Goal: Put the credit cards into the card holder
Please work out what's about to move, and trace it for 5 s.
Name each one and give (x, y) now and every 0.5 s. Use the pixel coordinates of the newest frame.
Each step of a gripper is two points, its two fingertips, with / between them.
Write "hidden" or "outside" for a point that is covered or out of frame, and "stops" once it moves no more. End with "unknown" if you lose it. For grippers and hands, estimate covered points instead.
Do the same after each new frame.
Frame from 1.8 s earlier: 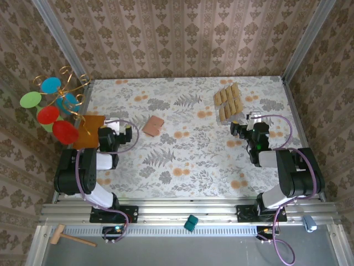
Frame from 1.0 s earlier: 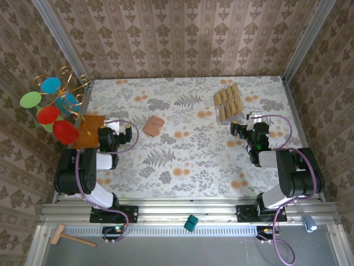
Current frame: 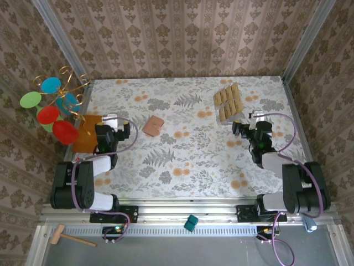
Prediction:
pink leather card holder: (153, 126) (153, 126) (153, 126) (153, 126) (160, 132) (172, 142) (176, 146) stops
robot's left gripper: (104, 123)/(124, 122) (115, 111)/(135, 111) (138, 114)/(155, 115) (146, 120)/(161, 121) (154, 124)/(169, 127) (167, 141)/(182, 144) (158, 136)/(174, 135) (158, 139)/(173, 135) (165, 141)/(179, 138) (168, 144)/(182, 140) (168, 144)/(183, 140)
robot's right gripper: (237, 121)/(257, 121) (252, 115)/(271, 124) (220, 121)/(237, 124) (199, 128)/(216, 130) (197, 129)/(214, 131) (201, 126)/(219, 129) (200, 130)/(216, 132) (192, 139)/(202, 141) (183, 145)/(192, 147) (183, 146)/(189, 148) (181, 146)/(184, 148)

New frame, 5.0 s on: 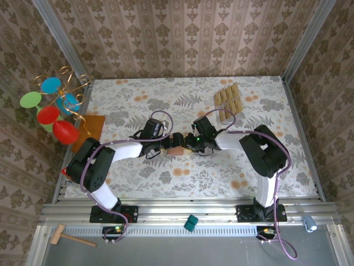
pink leather card holder: (175, 146) (175, 146) (175, 144) (177, 140) (176, 139) stops
robot's left gripper: (168, 144)/(183, 140) (168, 143)/(183, 139) (158, 133)/(172, 128) (158, 135)/(170, 129) (166, 133)/(175, 127) (171, 131)/(176, 127) (174, 129)/(175, 128) stops
robot's right gripper: (182, 146)/(185, 148) (181, 149)/(181, 149) (183, 145)/(183, 145) (184, 142)/(184, 142) (184, 141)/(184, 142) (183, 141)/(184, 141) (184, 140)/(185, 140) (183, 130)/(192, 133) (178, 136)/(188, 137) (175, 136)/(185, 137) (186, 139)/(192, 139)

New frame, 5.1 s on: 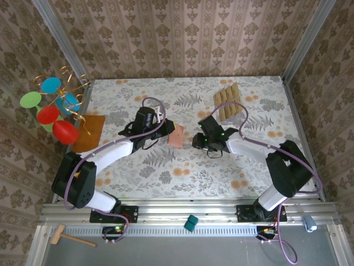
pink leather card holder: (176, 136) (176, 136) (176, 136) (177, 136) (181, 142) (184, 146) (186, 148) stops
robot's left gripper: (173, 126)/(174, 125) (173, 125)/(174, 125) (174, 126)/(175, 125) (173, 125)/(175, 125) (169, 130)/(178, 127) (168, 131)/(177, 129) (163, 140)/(175, 138) (163, 144)/(176, 143) (168, 141)/(181, 141) (171, 143)/(184, 143) (173, 142)/(186, 143)
robot's right gripper: (194, 143)/(201, 144) (189, 135)/(197, 138) (186, 136)/(190, 137) (187, 136)/(188, 136) (189, 134)/(190, 134) (188, 134)/(188, 134) (190, 137)/(190, 137) (193, 140)/(194, 140) (198, 139)/(199, 139) (205, 144)/(205, 144) (209, 144)/(210, 145)

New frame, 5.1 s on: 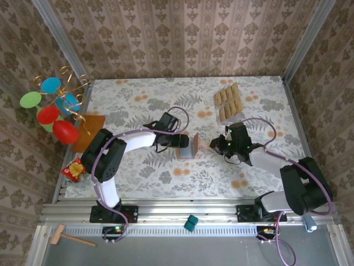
pink leather card holder: (188, 147) (190, 148) (190, 148) (188, 148) (187, 146) (186, 144) (186, 144) (185, 143) (185, 144) (183, 146) (181, 147)
robot's left gripper: (173, 142)/(186, 143) (173, 142)/(186, 143) (180, 142)/(184, 143) (180, 141)/(182, 141) (178, 140)/(183, 140) (180, 139)/(184, 139) (177, 138)/(182, 138) (178, 137)/(181, 137) (175, 137)/(175, 137) (172, 141)/(172, 141) (166, 144)/(167, 143)
robot's right gripper: (210, 145)/(210, 145) (213, 150)/(214, 151) (212, 146)/(214, 148) (203, 137)/(207, 139) (193, 150)/(194, 150) (190, 147)/(191, 148) (190, 147)/(190, 147) (190, 147)/(190, 147) (196, 144)/(200, 145) (194, 136)/(198, 138) (186, 149)/(190, 150)

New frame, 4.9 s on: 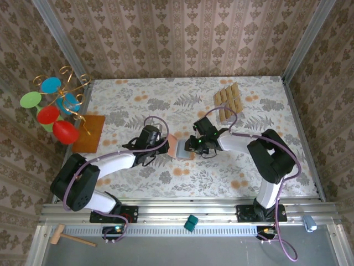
robot's left gripper: (167, 144)/(167, 143) (155, 145)/(165, 144) (152, 148)/(164, 149) (154, 149)/(165, 150) (155, 147)/(166, 148) (156, 145)/(167, 147) (157, 144)/(168, 145) (156, 142)/(170, 144) (159, 135)/(173, 139) (170, 140)/(181, 146) (170, 146)/(180, 151)
robot's right gripper: (186, 149)/(190, 150) (187, 149)/(190, 150) (187, 147)/(190, 148) (187, 141)/(191, 141) (187, 139)/(191, 140) (187, 143)/(191, 144) (184, 144)/(188, 144) stops

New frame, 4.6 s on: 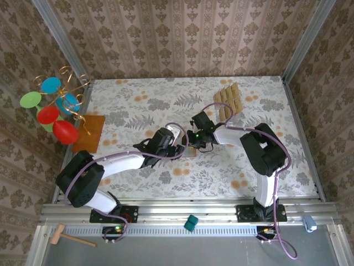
robot's left gripper: (170, 142)/(181, 148) (169, 146)/(180, 152) (169, 147)/(178, 153) (168, 148)/(178, 153) (168, 147)/(178, 153) (160, 141)/(175, 147) (137, 138)/(156, 138) (139, 140)/(158, 140) (142, 138)/(161, 138) (153, 132)/(171, 133) (152, 138)/(170, 140)
robot's right gripper: (183, 144)/(187, 145) (183, 143)/(187, 145) (183, 143)/(187, 144) (183, 140)/(188, 142) (180, 141)/(186, 143) (174, 140)/(181, 142) (162, 140)/(172, 142) (161, 144)/(171, 146) (168, 133)/(178, 137) (179, 140)/(186, 143) (177, 143)/(181, 144)

